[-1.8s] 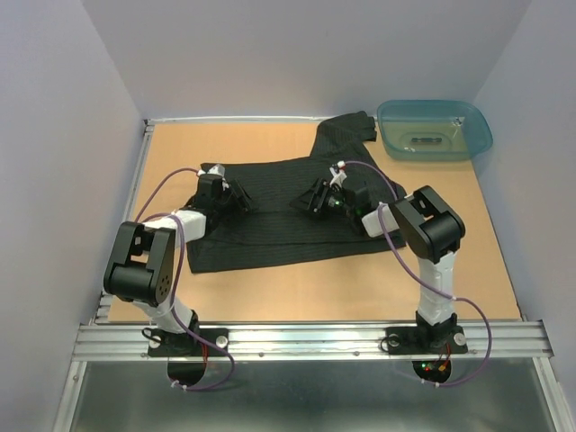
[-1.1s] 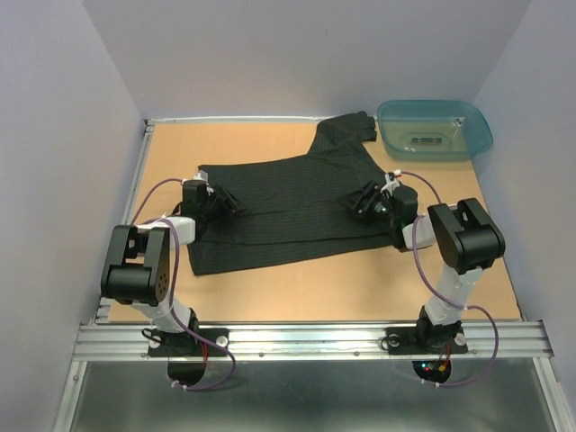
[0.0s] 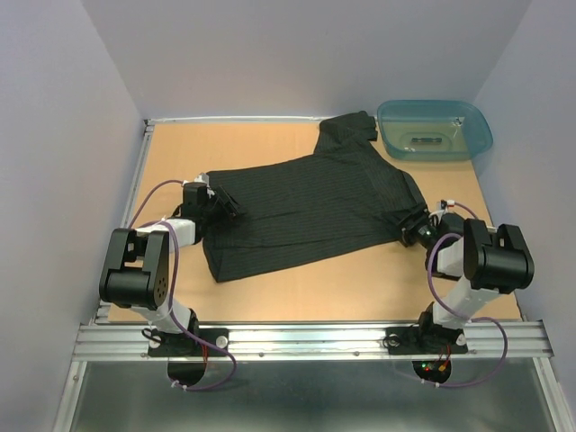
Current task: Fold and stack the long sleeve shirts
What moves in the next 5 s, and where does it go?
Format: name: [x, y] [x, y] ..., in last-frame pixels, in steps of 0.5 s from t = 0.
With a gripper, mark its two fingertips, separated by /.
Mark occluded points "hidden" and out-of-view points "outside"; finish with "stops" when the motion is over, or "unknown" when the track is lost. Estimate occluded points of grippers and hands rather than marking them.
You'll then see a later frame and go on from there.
black pinstriped long sleeve shirt: [311, 205] [311, 206] [311, 206] [311, 209] [311, 218] [311, 226] stops
robot's left gripper: [233, 220]/[245, 210] [232, 220]/[244, 210] [219, 212]/[237, 201] [233, 206]/[259, 198] [231, 221]/[257, 216] [218, 232]/[246, 227] [201, 183]/[228, 174] [208, 176]/[233, 173] [217, 176]/[238, 178] [220, 175]/[234, 176] [226, 177]/[226, 177]
robot's right gripper: [383, 212]/[388, 223] [405, 208]/[409, 222] [412, 195]/[422, 208] [362, 214]/[381, 218] [352, 231]/[375, 232] [348, 279]/[372, 280] [384, 191]/[401, 196] [380, 189]/[397, 192] [381, 187]/[398, 190] [380, 187]/[397, 190] [373, 180]/[389, 182]

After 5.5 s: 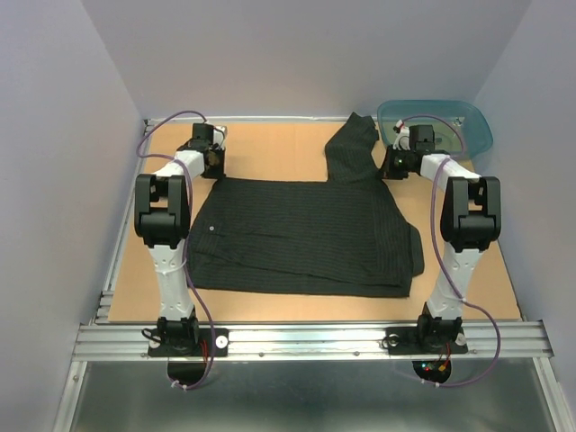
robot's left gripper: [220, 178]/[220, 178] [207, 175]/[207, 175] [203, 188]/[203, 188] [204, 189]/[204, 189] [202, 177]/[203, 177] [189, 196]/[208, 190] [198, 211]/[219, 192] [206, 235]/[224, 214] [207, 242]/[224, 222] [209, 244]/[218, 234] [212, 194]/[212, 194]
robot's right gripper: [377, 177]/[377, 177] [380, 162]/[380, 162] [382, 184]/[382, 184] [385, 200]/[385, 200] [387, 198]/[387, 198] [389, 213]/[389, 213] [389, 218]/[390, 218] [388, 216]/[389, 217] [387, 215]/[388, 216] stops

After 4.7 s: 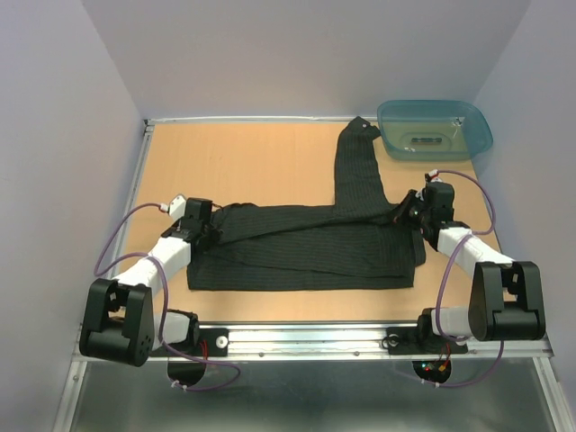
robot's left gripper: [214, 237]/[214, 237] [204, 178]/[204, 178] [200, 210]/[200, 210] [178, 225]/[194, 211] [201, 190]/[220, 179] [207, 225]/[219, 214] [184, 200]/[205, 189] [204, 197]/[221, 198] [205, 198]/[220, 201] [205, 204]/[219, 207] [201, 205]/[213, 208]
robot's right gripper: [387, 214]/[388, 214] [388, 208]/[389, 208] [387, 223]/[388, 224] [362, 206]/[376, 210] [317, 194]/[332, 194] [320, 212]/[331, 214] [322, 213]/[335, 212] [277, 207]/[289, 199] [275, 223]/[287, 214] stops

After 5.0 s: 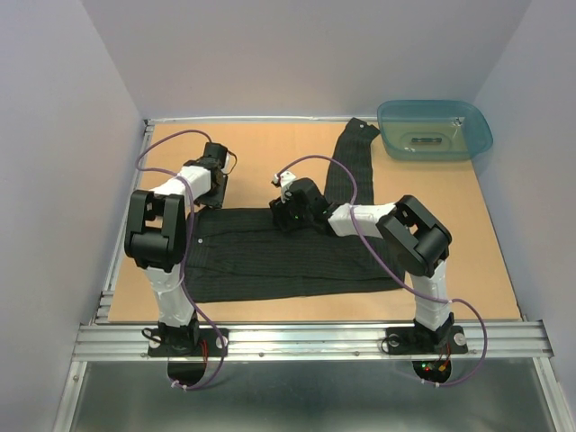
robot's left gripper: [201, 205]/[213, 208] [210, 206]/[210, 206] [190, 203]/[190, 203] [166, 196]/[184, 190] [219, 212]/[233, 202] [183, 208]/[194, 194] [192, 193]/[206, 178] [214, 214]/[227, 200] [196, 211]/[212, 195] [202, 208]/[224, 194] [199, 208]/[223, 196]
robot's right gripper: [276, 222]/[287, 214] [278, 223]/[289, 215] [281, 224]/[293, 216] [284, 225]/[296, 217] [284, 225]/[296, 218] [285, 225]/[297, 218] [287, 227]/[300, 219] [289, 227]/[301, 220] [314, 203]/[335, 198] [370, 180]/[391, 185] [372, 179]/[388, 181]

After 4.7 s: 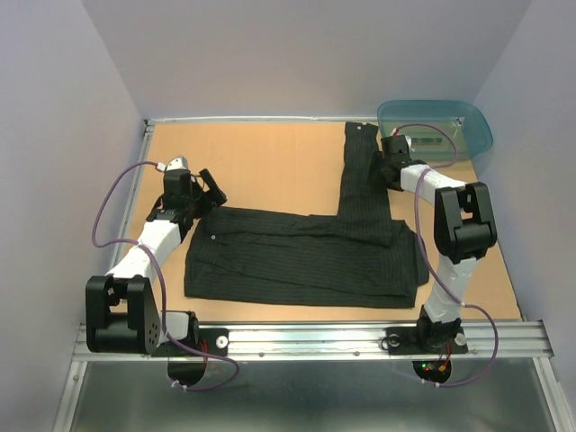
black pinstriped long sleeve shirt: [313, 246] [313, 246] [309, 253] [305, 258] [306, 260] [307, 262] [306, 252] [306, 240] stops
robot's left gripper: [200, 208]/[223, 195] [197, 205]/[222, 193] [194, 214]/[219, 202] [193, 213]/[217, 201] [194, 215]/[219, 204] [211, 202]/[234, 192] [231, 213]/[250, 201] [204, 213]/[219, 195] [201, 205]/[225, 191] [192, 203]/[220, 196] [202, 209]/[229, 204]
robot's right gripper: [373, 181]/[392, 185] [374, 180]/[374, 180] [352, 177]/[352, 177] [353, 274]/[353, 274] [363, 299]/[383, 306] [371, 240]/[390, 247] [375, 226]/[387, 234] [367, 190]/[380, 198] [363, 189]/[381, 196] [322, 207]/[337, 205] [332, 205]/[332, 205]

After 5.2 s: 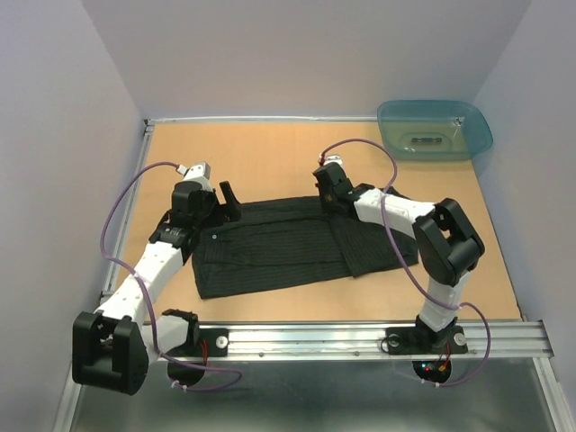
robot's left gripper: [215, 211]/[241, 206] [250, 208]/[270, 198] [281, 222]/[299, 211] [291, 220]/[291, 219] [280, 204]/[280, 204] [266, 191]/[266, 191] [251, 213]/[251, 213] [241, 228]/[241, 228] [227, 240]/[227, 240] [226, 244]/[226, 244] [234, 172]/[234, 172]
robot's right gripper: [330, 205]/[330, 205] [305, 216]/[305, 216] [290, 226]/[290, 226] [290, 229]/[290, 229] [308, 215]/[325, 209] [350, 204]/[367, 206] [354, 210]/[371, 214] [357, 212]/[373, 216] [358, 210]/[375, 215] [358, 209]/[375, 213] [365, 209]/[382, 213]

